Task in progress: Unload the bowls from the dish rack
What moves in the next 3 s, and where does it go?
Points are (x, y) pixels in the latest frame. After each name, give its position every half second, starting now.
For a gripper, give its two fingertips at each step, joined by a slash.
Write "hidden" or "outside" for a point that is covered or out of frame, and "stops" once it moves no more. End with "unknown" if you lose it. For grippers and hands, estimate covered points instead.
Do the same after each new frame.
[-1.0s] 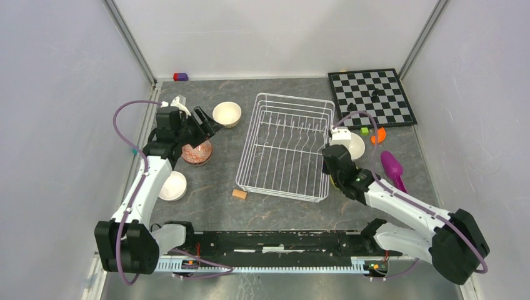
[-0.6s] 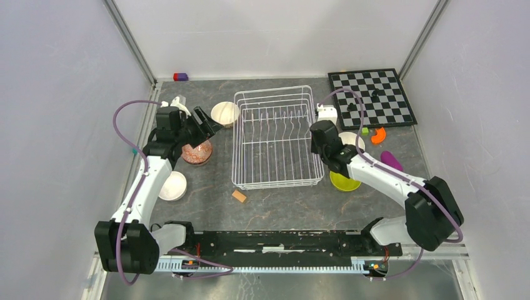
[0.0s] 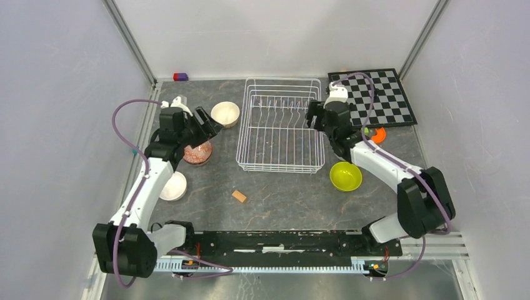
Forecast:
robot's left gripper: (209, 135)/(223, 127) (216, 139)/(236, 134) (207, 145)/(230, 143) (189, 146)/(211, 142) (182, 148)/(204, 143) (186, 144)/(207, 142) (185, 141)/(207, 139)
robot's right gripper: (308, 114)/(329, 115) (337, 126)/(362, 127) (350, 150)/(376, 151) (356, 148)/(381, 148) (359, 145)/(384, 147) stops

